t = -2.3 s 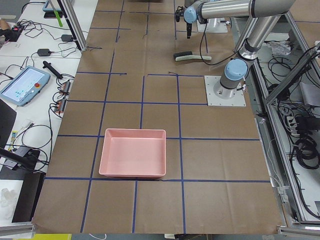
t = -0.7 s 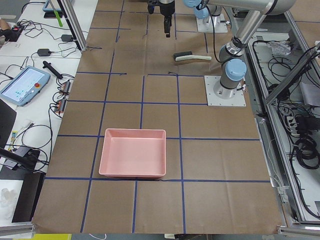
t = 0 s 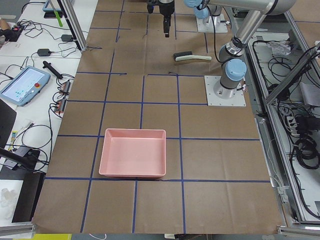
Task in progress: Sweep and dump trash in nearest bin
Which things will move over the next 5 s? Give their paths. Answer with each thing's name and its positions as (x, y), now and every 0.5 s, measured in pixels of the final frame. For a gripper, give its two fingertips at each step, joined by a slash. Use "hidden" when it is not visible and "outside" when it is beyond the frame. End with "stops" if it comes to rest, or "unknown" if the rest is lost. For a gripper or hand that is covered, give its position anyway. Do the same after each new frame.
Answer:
pale green dustpan: hidden hidden hidden hidden hidden hidden (138, 1) (134, 4) (128, 8) (126, 20) (126, 34)
robot's right gripper: outside outside outside outside outside outside outside outside outside (145, 13)/(143, 11) (143, 30)/(142, 27)

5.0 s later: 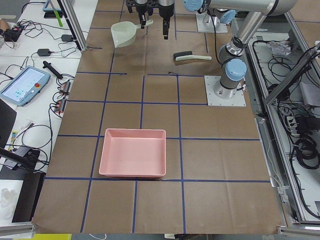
pale green dustpan: (126, 34) (126, 40) (126, 46) stops
robot's right gripper: (143, 29)/(143, 26) (143, 40)/(143, 37) (143, 45)/(143, 42) (142, 46)/(142, 43) (143, 46)/(143, 43) (142, 45)/(142, 38) (144, 33)/(144, 24) (149, 17)/(148, 9) (154, 1)/outside outside outside

